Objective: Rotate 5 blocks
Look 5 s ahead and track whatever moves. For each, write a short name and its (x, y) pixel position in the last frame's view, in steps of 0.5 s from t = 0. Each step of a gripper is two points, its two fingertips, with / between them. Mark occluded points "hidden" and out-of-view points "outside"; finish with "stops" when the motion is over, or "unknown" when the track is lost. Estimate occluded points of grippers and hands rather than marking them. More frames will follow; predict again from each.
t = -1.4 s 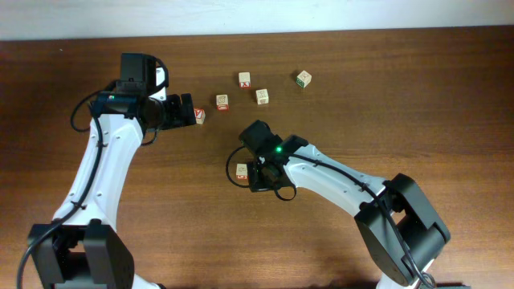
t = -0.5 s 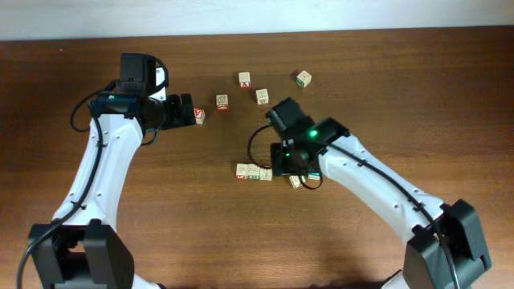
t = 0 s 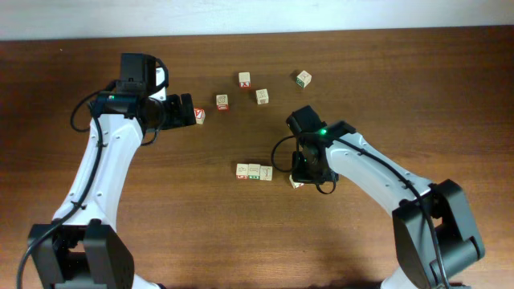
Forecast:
wooden block with red markings: (296, 180) (291, 180) (285, 180) (281, 180) hidden hidden hidden (279, 176) (279, 176) hidden hidden
robot's right gripper: (308, 178)/(309, 178) (301, 182)/(302, 182) (292, 180)/(292, 180) (289, 179)/(289, 179) (281, 187)/(281, 187) (280, 190)/(280, 190) (275, 189)/(275, 189) (292, 175)/(293, 175) (288, 178)/(288, 178) (284, 175)/(284, 175) (278, 188)/(278, 188)

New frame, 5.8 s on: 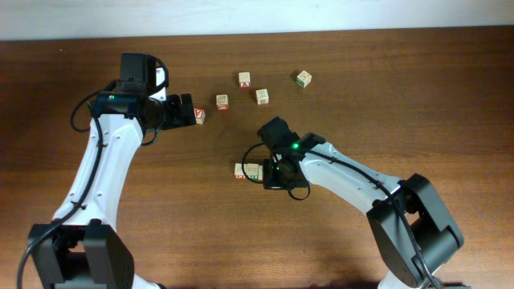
wooden block with blue 2: hidden hidden (314, 172) (309, 173) (297, 175) (286, 177) hidden hidden hidden hidden hidden
robot's right gripper: (275, 183)/(275, 183) (298, 164)/(299, 164) (323, 169)/(323, 169) (313, 172)/(313, 172) (300, 176)/(300, 176) (294, 173)/(294, 173) (289, 184)/(289, 184) (285, 189)/(285, 189) (283, 186)/(284, 186) stops

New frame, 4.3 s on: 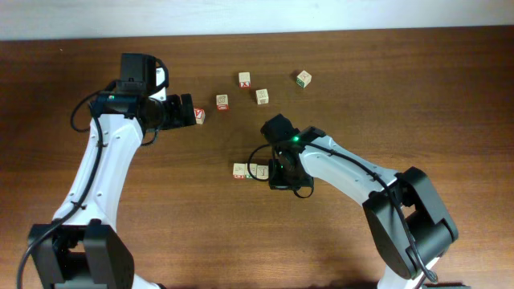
robot's left gripper: (153, 120)/(191, 112) (153, 120)/(191, 112) (153, 120)/(191, 112) (169, 120)/(204, 112) (210, 139)/(210, 139) (215, 154)/(215, 154) (231, 166)/(231, 166) (231, 168)/(231, 168) (233, 168)/(233, 168) stops
robot's right gripper: (283, 185)/(283, 185) (283, 185)/(283, 185) (305, 137)/(306, 137) (300, 154)/(308, 153) (301, 164)/(301, 164) (300, 172)/(300, 172) stops

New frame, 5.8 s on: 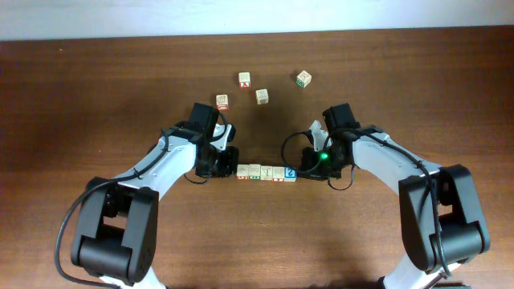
wooden block with red side: (243, 172) (243, 172) (239, 172) (238, 171) (235, 170) (231, 170) (228, 169) (228, 170) (229, 171) stops
wooden block with green side: (255, 172) (255, 172) (251, 172) (249, 171) (246, 170) (241, 168) (237, 167) (234, 167) stops
plain wooden letter block: (267, 173) (266, 173) (263, 173) (261, 173) (257, 170) (252, 167) (247, 165) (241, 164) (236, 164) stops
wooden block with red markings: (279, 174) (278, 174) (275, 174) (273, 174) (269, 170) (262, 166) (256, 162) (248, 161) (239, 160) (236, 160) (233, 160)
wooden block with blue 2: (290, 174) (289, 174) (287, 174) (285, 175) (281, 171) (274, 164) (266, 160) (255, 158) (243, 156) (239, 156) (234, 156)
robot's left gripper: (235, 170)/(235, 170) (235, 170)/(235, 170) (233, 170)/(233, 170) (231, 169)/(231, 169) (229, 169)/(229, 169) (225, 170)/(225, 170) (222, 170)/(222, 170) (219, 170)/(219, 170) (227, 172)/(227, 172) (217, 168)/(217, 168) (215, 168)/(215, 168)
robot's right gripper: (298, 174)/(298, 174) (297, 174)/(297, 174) (294, 175)/(294, 175) (292, 176)/(292, 176) (289, 172)/(289, 172) (280, 163)/(280, 163) (273, 159)/(274, 159) (264, 157)/(264, 157) (244, 156)/(244, 156) (235, 161)/(235, 161) (234, 156)/(234, 156)

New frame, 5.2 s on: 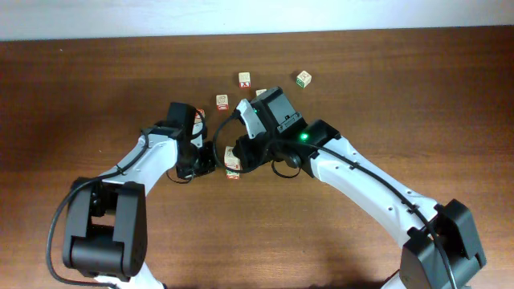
robot's left gripper: (213, 168)/(213, 168) (201, 167)/(201, 167) (201, 167)/(201, 167) (201, 167)/(201, 167) (201, 167)/(201, 167) (201, 167)/(201, 167) (201, 167)/(201, 167) (176, 130)/(176, 130) (146, 135)/(186, 121) stops
robot's right gripper: (236, 153)/(236, 153) (237, 153)/(237, 153) (235, 152)/(237, 151) (232, 153)/(236, 150) (226, 158)/(232, 154) (222, 159)/(229, 155) (222, 158)/(230, 153) (252, 125)/(263, 118) (346, 115)/(396, 100) (371, 150)/(426, 137) (368, 119)/(422, 108)

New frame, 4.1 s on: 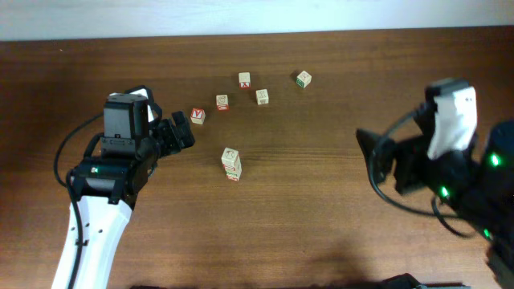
robot's left gripper: (146, 135)/(186, 121) (146, 135)/(186, 121) (146, 135)/(186, 121) (146, 135)/(186, 121) (146, 135)/(186, 121) (146, 135)/(186, 122) (119, 155)/(161, 146) (121, 183)/(165, 181) stops
robot's right gripper: (357, 128)/(409, 112) (374, 149)/(430, 137) (367, 126)/(418, 115) (353, 174)/(396, 164) (346, 181)/(387, 170) stops

